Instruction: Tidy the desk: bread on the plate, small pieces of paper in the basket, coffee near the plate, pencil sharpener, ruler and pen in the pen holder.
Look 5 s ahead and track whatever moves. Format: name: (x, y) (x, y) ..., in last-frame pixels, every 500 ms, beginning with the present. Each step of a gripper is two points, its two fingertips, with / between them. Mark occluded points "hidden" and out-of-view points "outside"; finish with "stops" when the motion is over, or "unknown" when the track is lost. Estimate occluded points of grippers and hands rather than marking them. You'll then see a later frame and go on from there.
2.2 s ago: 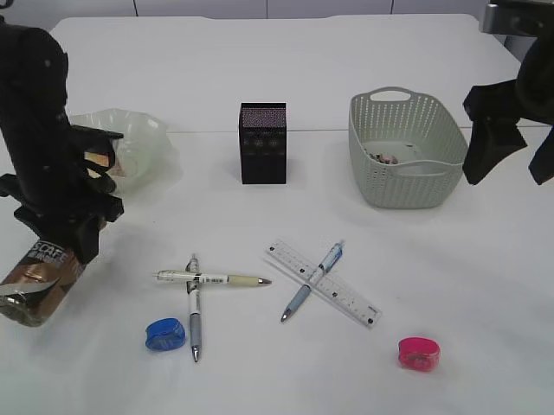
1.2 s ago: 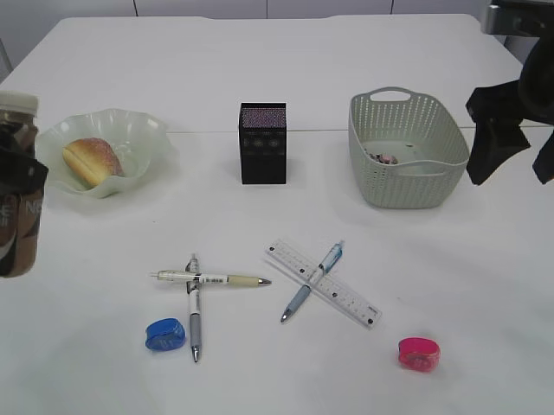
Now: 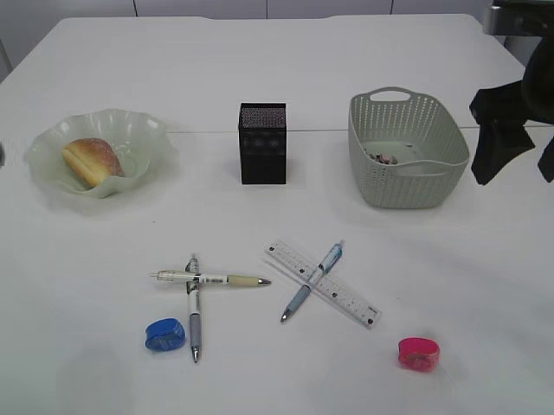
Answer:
brown Nescafe coffee bottle: hidden (19, 114) (35, 146) (50, 178) (58, 192) stops
robot's left gripper: outside outside/(10, 78) (34, 174)/(59, 175) (53, 173)/(76, 173) (49, 178)/(72, 177) (47, 178)/(77, 176) (45, 175)/(78, 173) (44, 175)/(78, 173) (34, 174)/(81, 166) (27, 128)/(76, 122) outside/(19, 32)
robot's right gripper: (484, 177)/(541, 174) (485, 177)/(541, 174) (496, 177)/(552, 172) (504, 177)/outside stops

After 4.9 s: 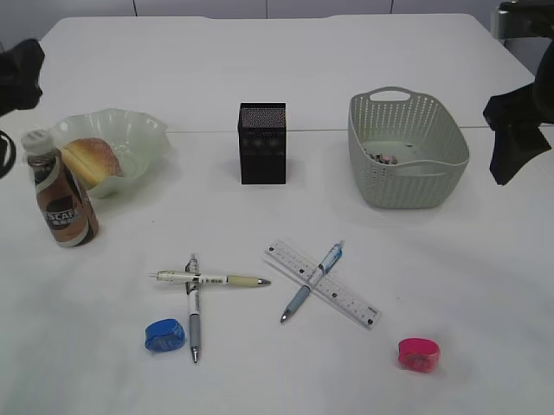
robot's left gripper: outside/(34, 48) outside outside outside stops
robot's right gripper: (505, 177)/outside (505, 176)/outside (487, 176)/(543, 173) (457, 200)/(513, 205) (415, 271)/(464, 259) (416, 316)/(444, 283) (431, 370)/(445, 328) (424, 387)/(428, 342) (416, 381)/(419, 337) (413, 368)/(415, 331) (412, 368)/(415, 336)

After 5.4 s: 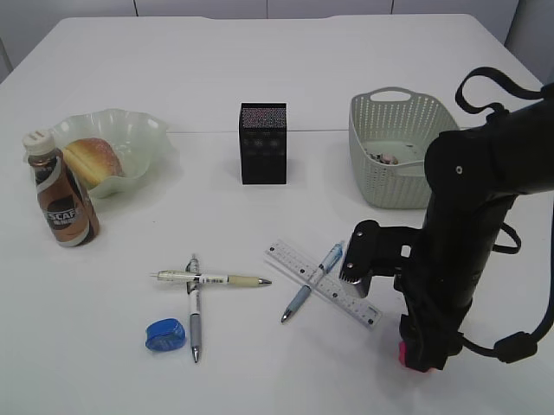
pink pencil sharpener: (419, 354) (419, 354) (419, 354) (423, 355) (430, 359) (402, 279) (371, 192) (328, 101) hidden hidden hidden
robot's right gripper: (418, 366)/(419, 334) (420, 377)/(422, 345) (419, 375)/(420, 343) (416, 370)/(420, 359) (418, 365)/(429, 358) (411, 362)/(424, 359) (380, 213)/(392, 210) (323, 100)/(334, 98) (292, 62)/(302, 60) (273, 79)/(282, 77) (270, 89)/(280, 88)

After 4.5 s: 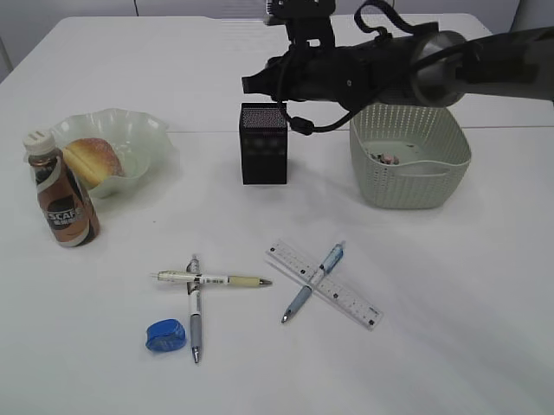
robot's left gripper: outside outside outside outside outside outside outside outside outside (67, 282)/(81, 317) (126, 302)/(136, 336)
robot's right gripper: (273, 79)/(282, 78) (270, 89)/(280, 88) (269, 98)/(278, 97) (264, 102)/(284, 100) (266, 91)/(288, 89) (297, 94)/(320, 92) (275, 88)/(299, 89) (246, 120)/(272, 118) (272, 128)/(298, 124) (330, 144)/(355, 140) (420, 125)/(445, 125)

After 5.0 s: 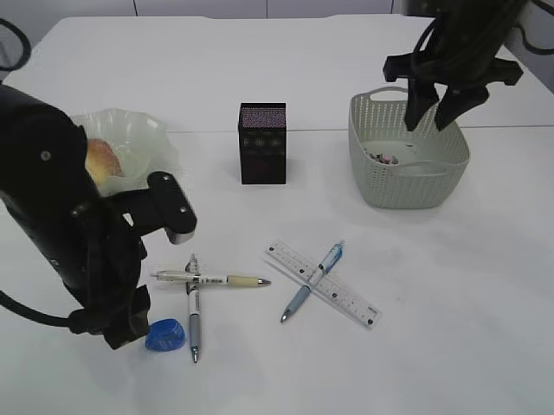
blue pencil sharpener: (165, 335) (165, 335) hidden hidden (165, 335) hidden (170, 318) (178, 270) (244, 108) (282, 67) hidden
robot's left gripper: (123, 300)/(134, 333) (154, 312)/(164, 346) (160, 321)/(169, 355) (164, 315)/(173, 348) (161, 325)/(169, 354) (162, 333)/(166, 346) (176, 326)/(182, 338) (175, 275)/(186, 283) (244, 100)/(257, 103) (286, 58)/(297, 61) (272, 87)/(282, 91)
robot's right gripper: (415, 125)/(440, 126) (446, 122)/(472, 123) (446, 122)/(472, 123) (447, 122)/(472, 123) (447, 122)/(472, 123) (447, 122)/(472, 123) (450, 122)/(476, 122) (451, 122)/(477, 122) (458, 122)/(484, 121) (471, 121)/(497, 119) (473, 121)/(499, 118)

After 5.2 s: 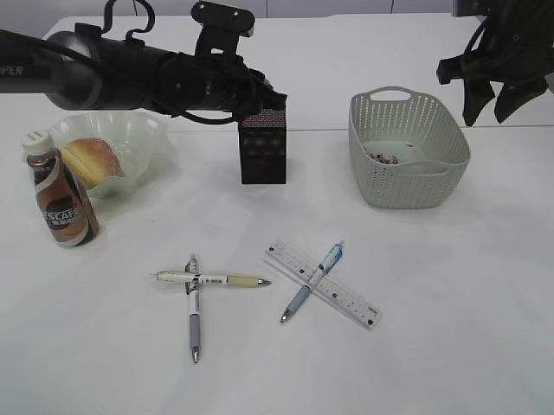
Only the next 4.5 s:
robot's left gripper: (258, 90)/(268, 93) (261, 96)/(271, 99) (256, 103)/(267, 106) (257, 105)/(268, 108) (250, 99)/(275, 106) (247, 103)/(271, 110) (231, 85)/(257, 91) (180, 62)/(207, 71) (142, 16)/(172, 26) (102, 31)/(133, 45)
robot's right gripper: (474, 121)/(500, 118) (474, 121)/(500, 118) (476, 121)/(502, 118) (477, 121)/(503, 118) (477, 120)/(503, 117) (477, 120)/(503, 117) (477, 120)/(504, 117) (443, 122)/(468, 122) (388, 187)/(410, 182) (334, 265)/(351, 253)

